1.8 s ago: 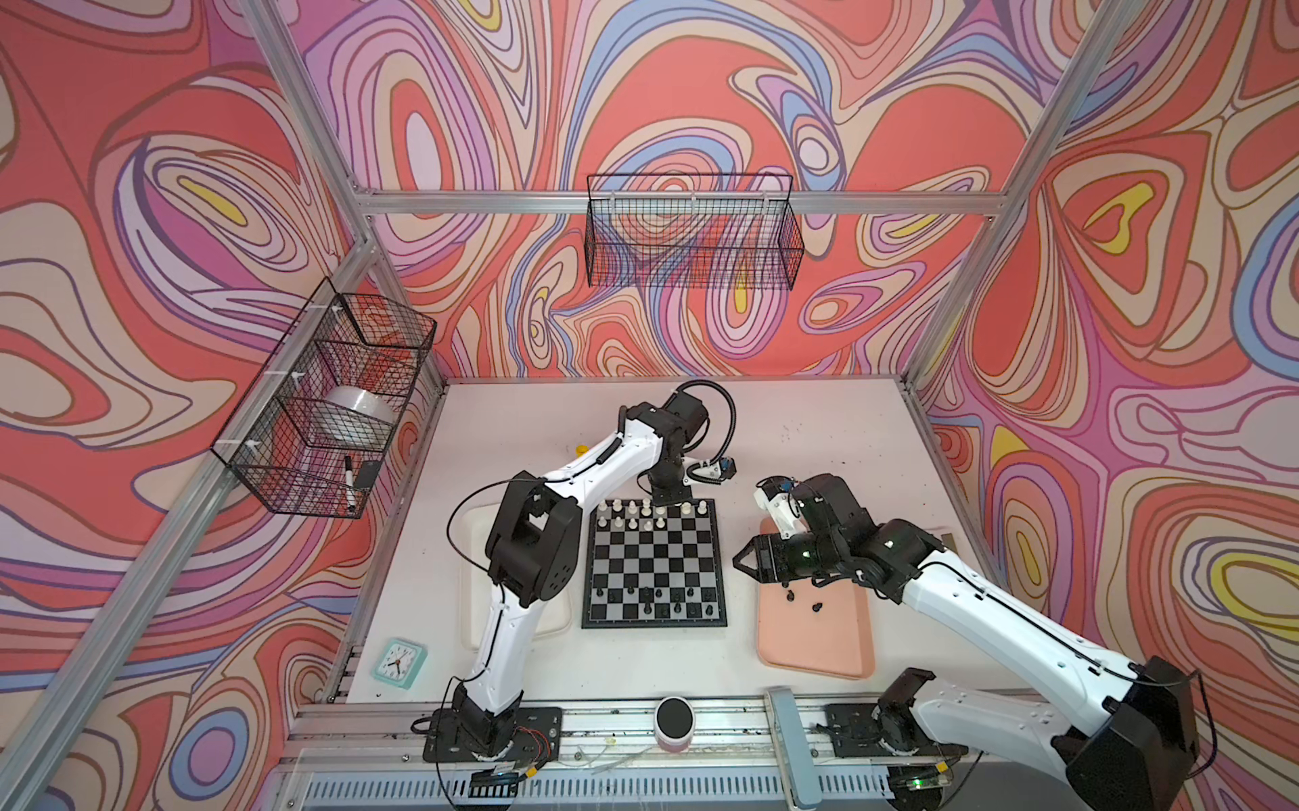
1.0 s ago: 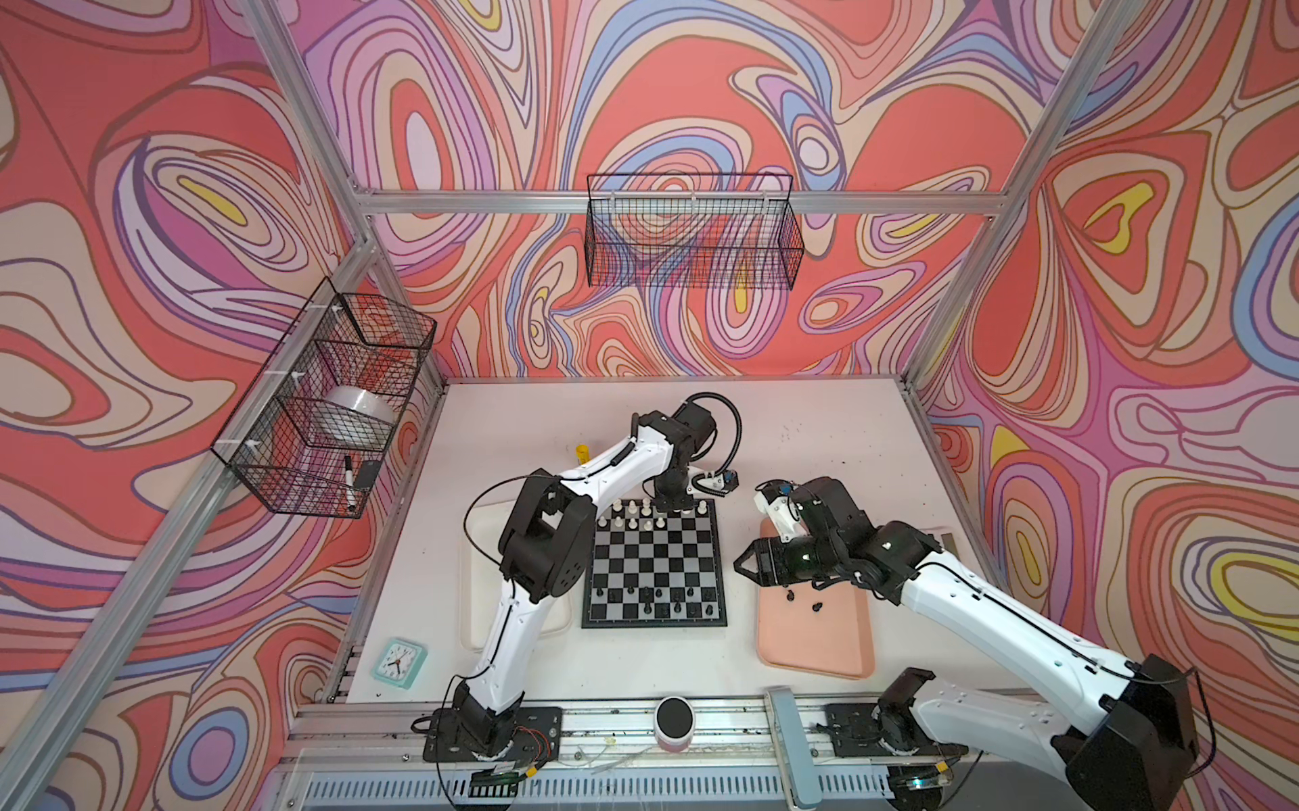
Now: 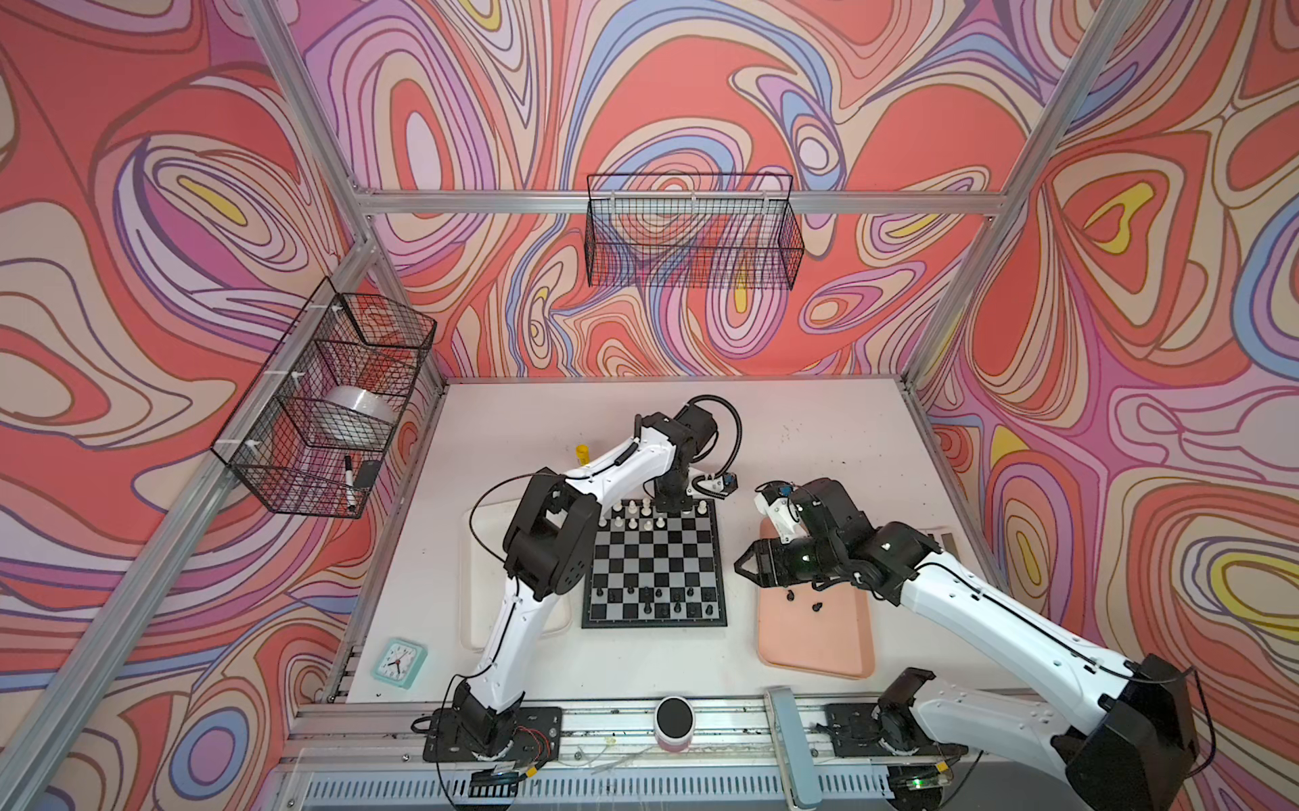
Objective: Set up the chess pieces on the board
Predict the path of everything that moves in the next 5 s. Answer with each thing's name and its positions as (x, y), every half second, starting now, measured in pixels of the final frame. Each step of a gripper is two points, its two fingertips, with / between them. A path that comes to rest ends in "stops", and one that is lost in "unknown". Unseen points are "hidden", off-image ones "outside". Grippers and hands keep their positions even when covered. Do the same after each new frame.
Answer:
robot's left gripper: (676, 500)/(676, 511) (677, 495)/(678, 510) (678, 494)/(679, 512) (669, 462)/(673, 484) (524, 521)/(538, 538) (513, 576)/(527, 590) stops
robot's right gripper: (736, 568)/(757, 565) (736, 568)/(757, 565) (736, 568)/(757, 565) (739, 563)/(759, 560) (711, 546)/(730, 543) (683, 548)/(702, 543) stops

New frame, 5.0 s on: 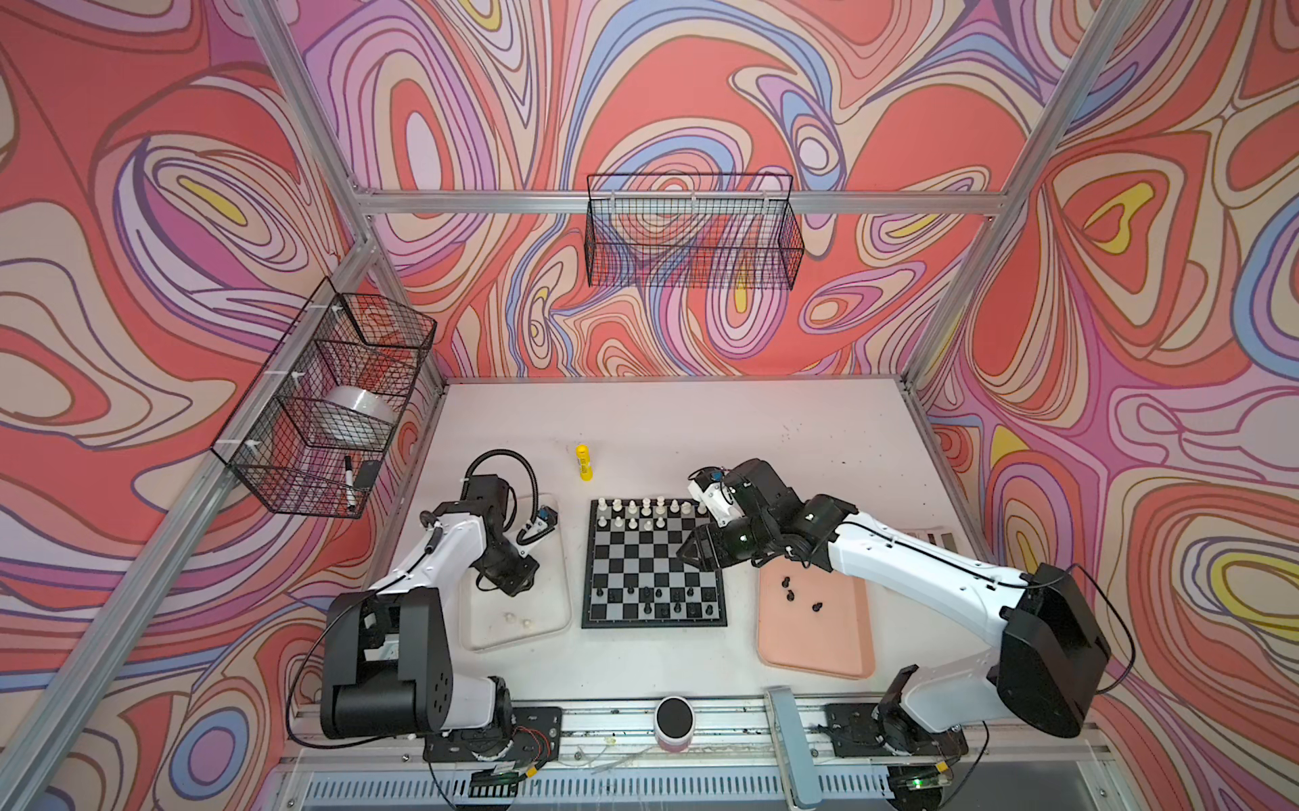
robot's left gripper: (519, 578)/(530, 586) (520, 583)/(528, 589) (521, 586)/(526, 589) (520, 584)/(523, 587) (519, 566)/(522, 568) (534, 551)/(537, 554) (592, 510)/(594, 513) (664, 507)/(665, 510) (673, 513)/(675, 516) stops
robot's right gripper: (678, 557)/(697, 551) (678, 557)/(697, 552) (679, 558)/(698, 553) (680, 559)/(698, 554) (681, 561)/(699, 556) (684, 563)/(703, 557) (695, 567)/(715, 562) (713, 570)/(733, 566) (720, 573)/(741, 569) stops

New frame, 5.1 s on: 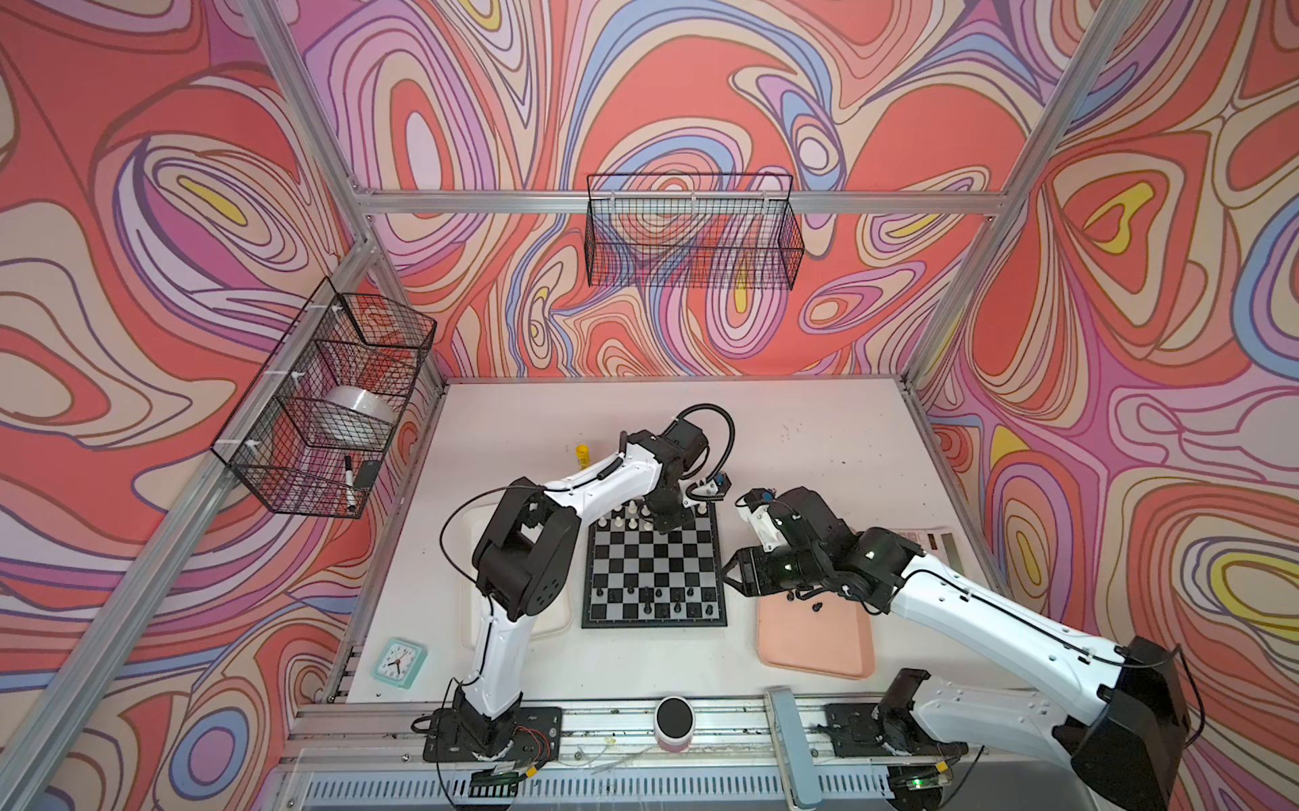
robot's left gripper: (675, 522)/(677, 526) (676, 524)/(677, 527) (676, 522)/(678, 526) (676, 520)/(678, 526) (674, 519)/(677, 527) (673, 518)/(677, 528) (673, 518)/(677, 527) (673, 518)/(677, 528) (672, 515)/(676, 525) (658, 513)/(662, 524) (544, 546)/(553, 559)

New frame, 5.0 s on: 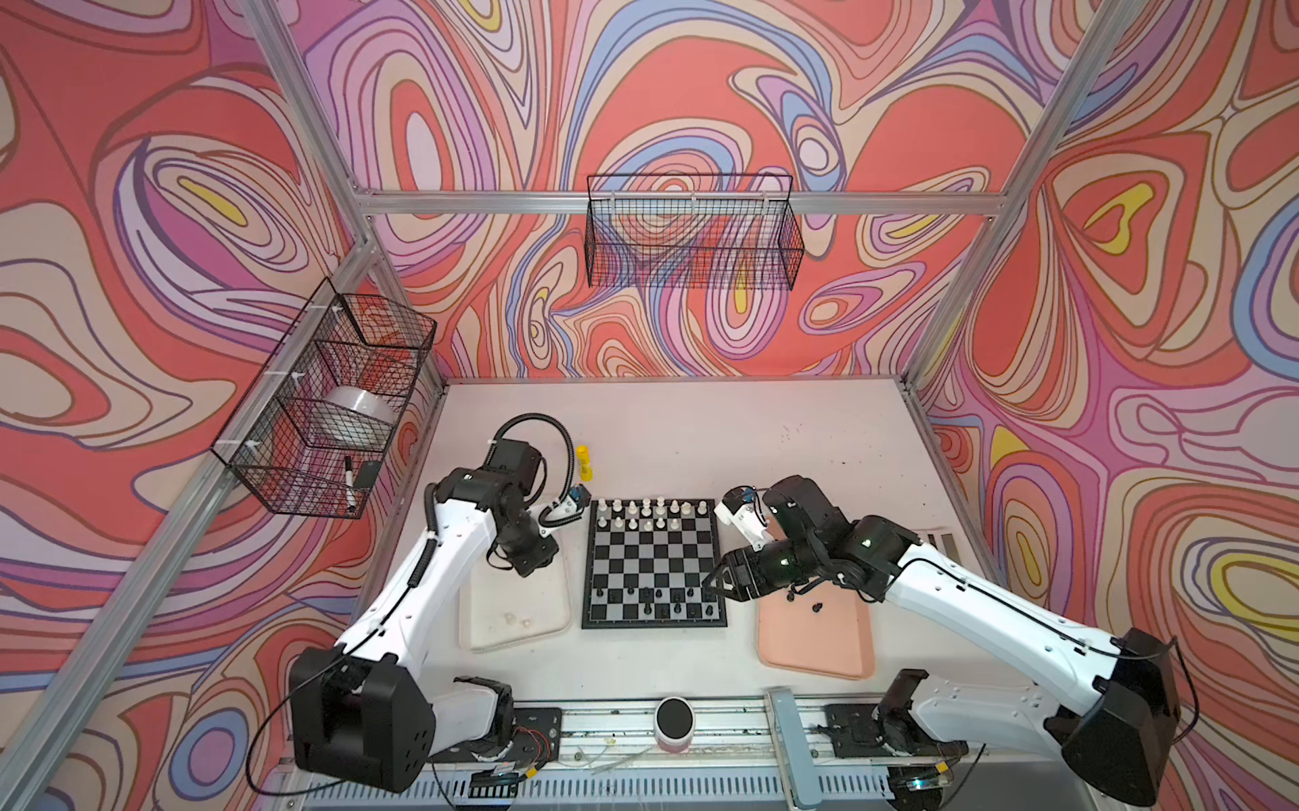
robot's left gripper: (538, 550)/(547, 563) (508, 601)/(518, 614) (504, 604)/(514, 615) (506, 611)/(514, 621) (507, 613)/(513, 621) (508, 616)/(512, 620) (508, 613)/(509, 615) (509, 567)/(510, 569) (559, 524)/(561, 527) (656, 497)/(657, 500) (683, 511)/(684, 513)

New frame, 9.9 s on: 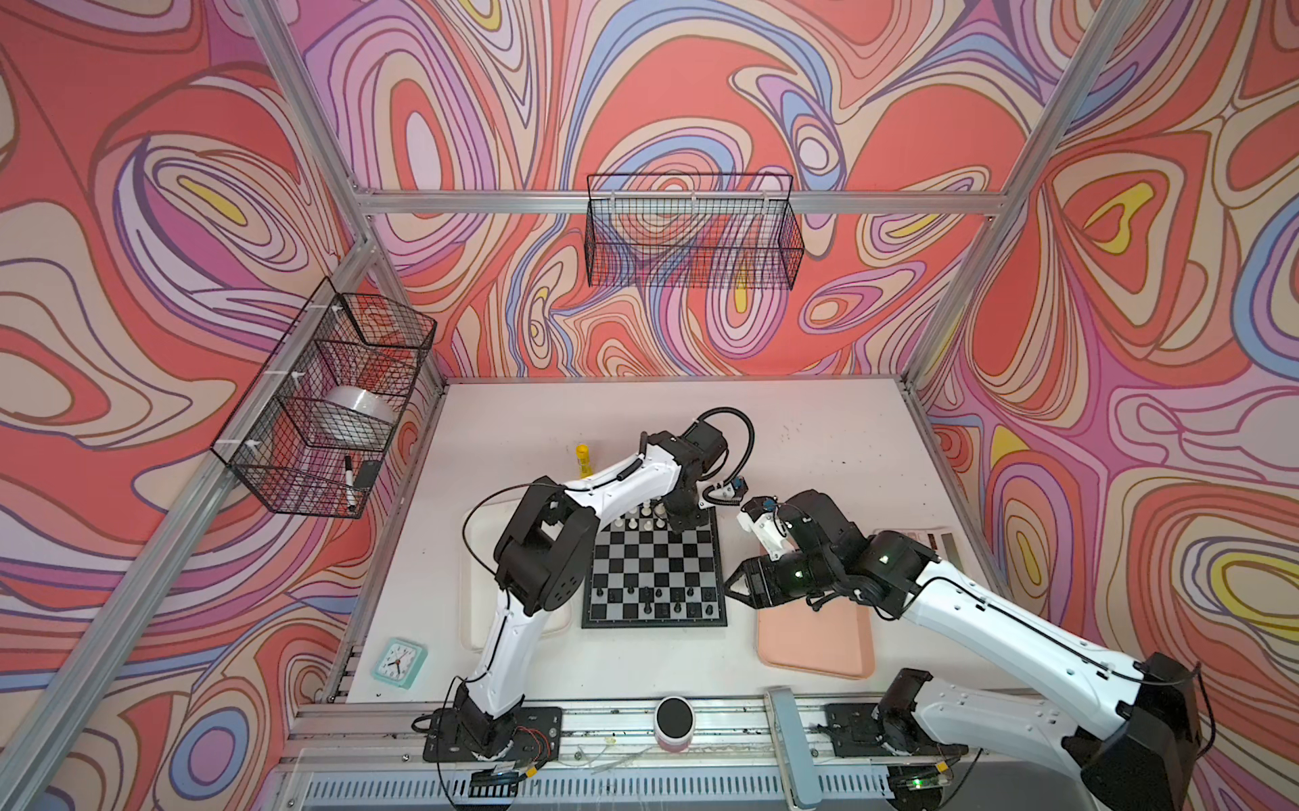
robot's left gripper: (688, 518)/(691, 528) (689, 517)/(692, 527) (691, 514)/(694, 524) (687, 511)/(690, 521) (599, 514)/(605, 524) (517, 588)/(526, 599) (520, 607)/(529, 619) (521, 608)/(530, 620) (522, 609)/(531, 621) (523, 616)/(531, 628) (525, 620)/(530, 627)
robot's right gripper: (724, 589)/(744, 584) (730, 575)/(750, 569) (731, 575)/(751, 569) (731, 572)/(750, 565) (708, 577)/(726, 573) (677, 576)/(694, 572) (649, 572)/(666, 566) stops

